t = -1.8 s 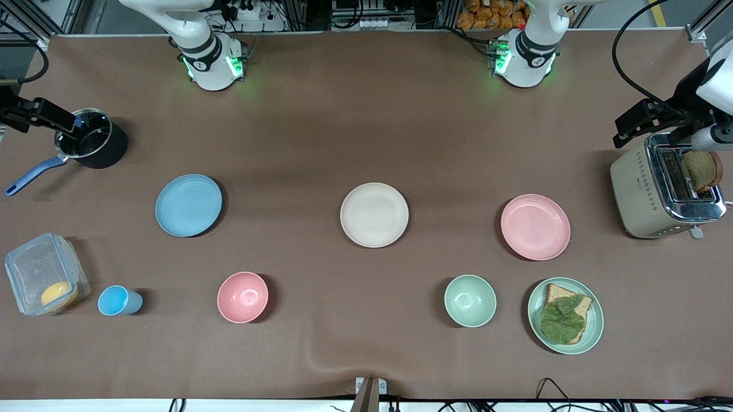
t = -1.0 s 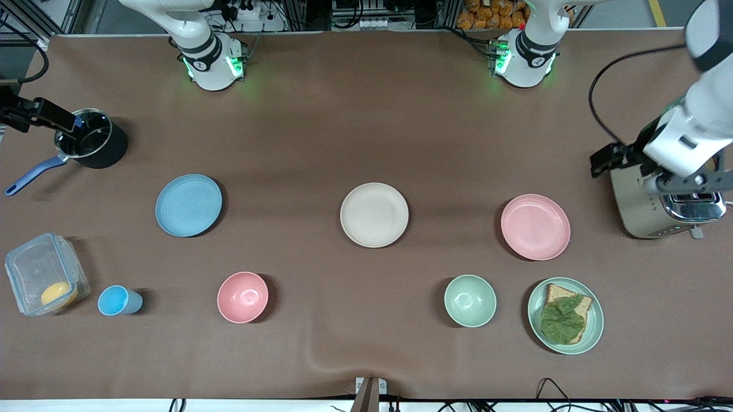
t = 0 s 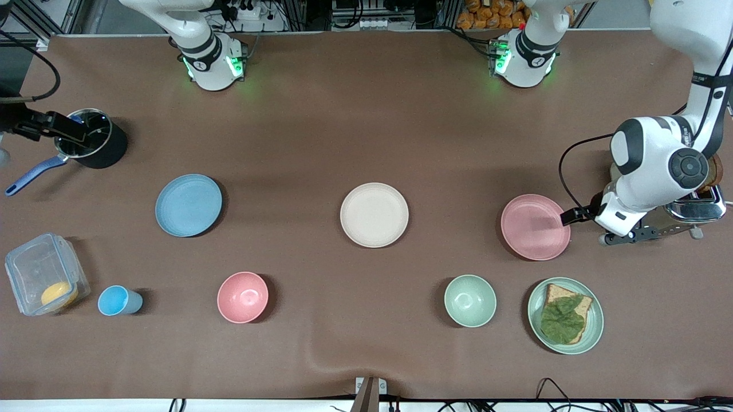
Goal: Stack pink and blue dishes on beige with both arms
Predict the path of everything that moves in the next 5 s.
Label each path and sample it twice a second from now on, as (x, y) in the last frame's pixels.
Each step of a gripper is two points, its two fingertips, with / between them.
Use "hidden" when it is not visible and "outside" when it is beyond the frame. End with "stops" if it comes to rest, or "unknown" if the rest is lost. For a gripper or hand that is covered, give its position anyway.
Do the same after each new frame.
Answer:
pink plate: (535, 227) (535, 227) (535, 227) (532, 228) (517, 235) (489, 238) (430, 222) (392, 211) (376, 210) stops
robot's left gripper: (565, 223)/(595, 218) (552, 227)/(581, 221) (548, 228)/(574, 223) (556, 228)/(568, 226) (561, 233)/(564, 232) (522, 229)/(524, 229) (451, 207)/(453, 207) (417, 201)/(418, 201) (404, 201)/(405, 201) stops
robot's right gripper: (42, 137)/(88, 142) (74, 178)/(113, 181) (99, 209)/(132, 207) (125, 214)/(153, 209) (142, 217)/(168, 210) (156, 216)/(172, 210) (163, 212)/(165, 212) (155, 212)/(157, 211) (151, 212)/(152, 211) (156, 211)/(157, 210) (158, 210)/(160, 210)

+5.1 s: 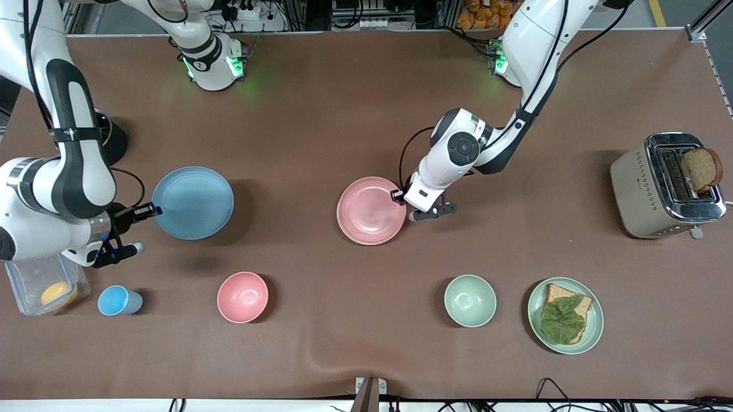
blue plate: (192, 203) (206, 204) (219, 205) (281, 209) (331, 211) (362, 213) stops
robot's left gripper: (400, 202)/(401, 202) (392, 210)/(409, 206) (446, 211)/(480, 203) (520, 195)/(560, 185) (565, 177)/(610, 168) (585, 175)/(631, 169) (595, 173)/(642, 168) (599, 170)/(647, 165) (598, 165)/(647, 160) (593, 160)/(641, 156) (591, 153)/(639, 150)
robot's right gripper: (158, 210)/(160, 210) (162, 210)/(163, 210) (184, 210)/(186, 209) (246, 209)/(247, 209) (304, 215)/(305, 215) (331, 211)/(332, 211) (337, 207)/(338, 207) (334, 212)/(342, 211) (319, 223)/(345, 219) (254, 227)/(281, 226) (165, 227)/(195, 225)

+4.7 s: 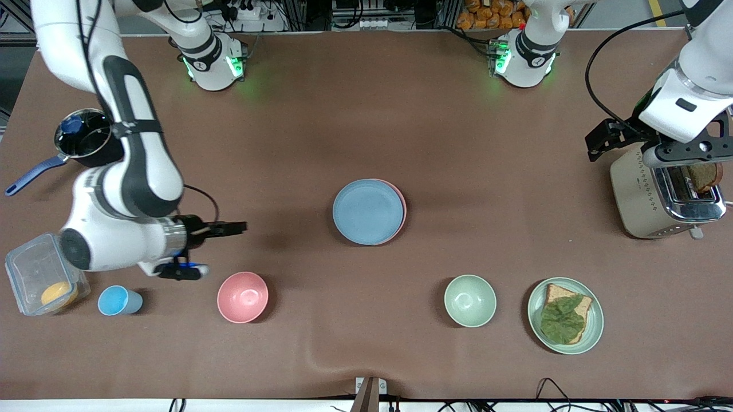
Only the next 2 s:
robot's right gripper: (216, 225)/(244, 225) (135, 227)/(166, 224) (65, 185)/(103, 183) (50, 145)/(92, 144) (47, 143)/(91, 145)

